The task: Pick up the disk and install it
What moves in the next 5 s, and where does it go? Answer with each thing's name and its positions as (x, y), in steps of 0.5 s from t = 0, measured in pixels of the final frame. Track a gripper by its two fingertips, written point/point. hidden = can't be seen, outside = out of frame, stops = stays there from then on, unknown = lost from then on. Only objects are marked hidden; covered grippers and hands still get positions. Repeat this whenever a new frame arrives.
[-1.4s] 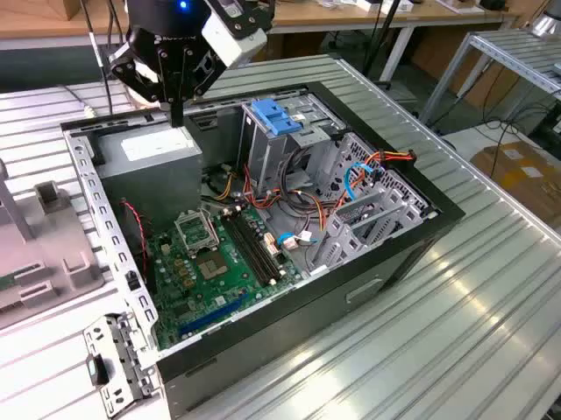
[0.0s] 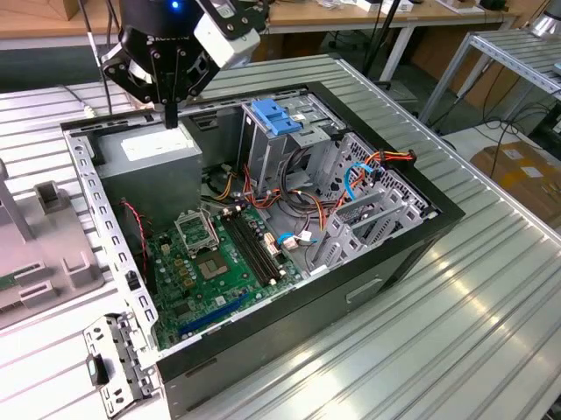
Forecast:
gripper: (173, 126)/(173, 126) (169, 127)/(169, 127) (165, 128)/(165, 128) (162, 129)/(162, 129) (158, 129)/(158, 130) (154, 130)/(154, 130) (150, 131)/(150, 131) (149, 132)/(148, 132) (147, 132)/(146, 132) (145, 132)/(144, 132) (142, 133)/(141, 133)

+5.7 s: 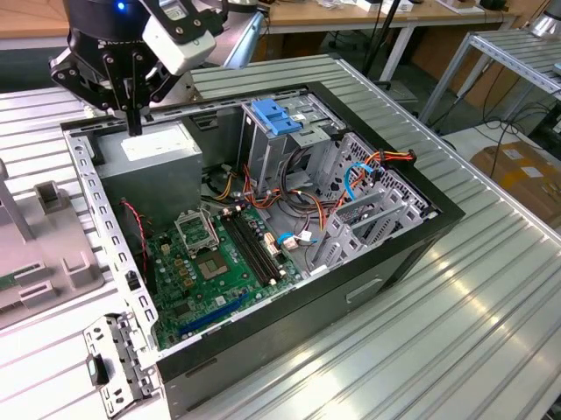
gripper: (138, 134)/(137, 134) (136, 134)/(136, 134) (135, 134)/(135, 134) (134, 135)/(134, 135) (132, 135)/(132, 135) (131, 135)/(131, 135) (130, 136)/(129, 136) (128, 136)/(128, 136) stops

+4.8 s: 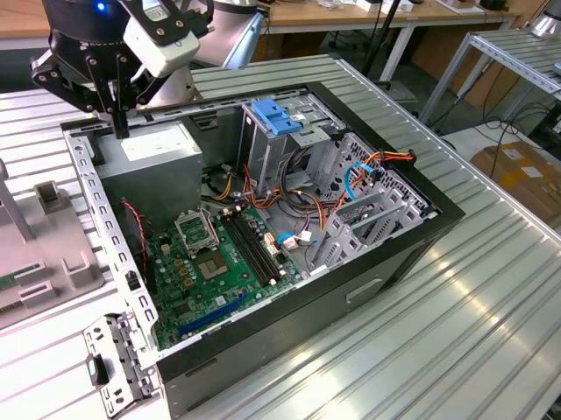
gripper: (125, 137)/(124, 137) (123, 137)/(122, 137) (121, 137)/(120, 138) (119, 138)/(119, 138) (118, 138)/(117, 138) (116, 139)/(115, 139) (113, 139)/(112, 139) (110, 140)/(109, 140) (108, 140)/(107, 140) stops

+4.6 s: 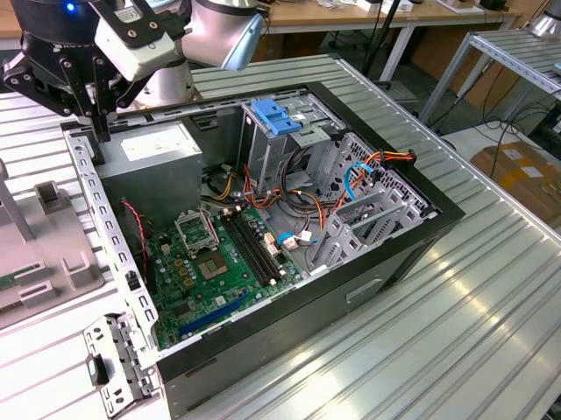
gripper: (106, 141)/(105, 141) (104, 141)/(103, 141) (102, 142)/(101, 142) (100, 142)/(99, 142) (97, 142)/(97, 143) (95, 143)/(94, 143) (93, 143)/(93, 143) (89, 144)/(89, 144) (86, 145)/(85, 145) (82, 146)/(82, 146) (80, 146)/(79, 147)

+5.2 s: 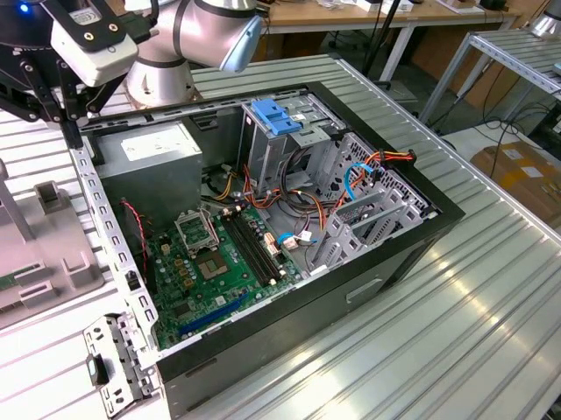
gripper: (79, 147)/(78, 147) (76, 147)/(76, 147) (73, 148)/(73, 148) (70, 149)/(70, 149) (67, 149)/(67, 149) (65, 150)/(64, 150) (62, 151)/(61, 151) (59, 151)/(58, 151) (55, 152)/(55, 152) (52, 153)/(51, 153) (49, 154)/(48, 154)

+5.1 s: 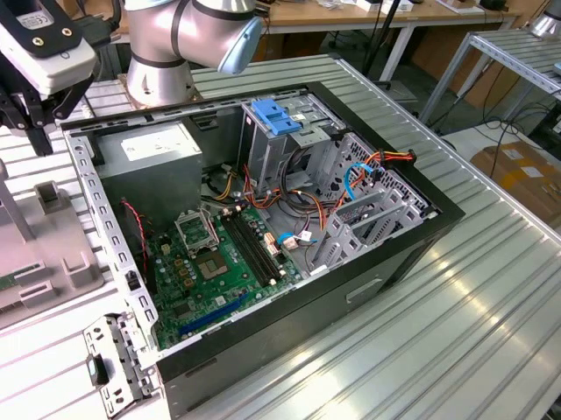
gripper: (48, 154)/(48, 154) (46, 155)/(45, 155) (42, 156)/(41, 156) (36, 156)/(36, 156) (31, 158)/(30, 158) (26, 159)/(26, 159) (23, 160)/(22, 160) (23, 160)/(22, 160) (18, 161)/(18, 161) (14, 162)/(13, 162) (6, 164)/(6, 164)

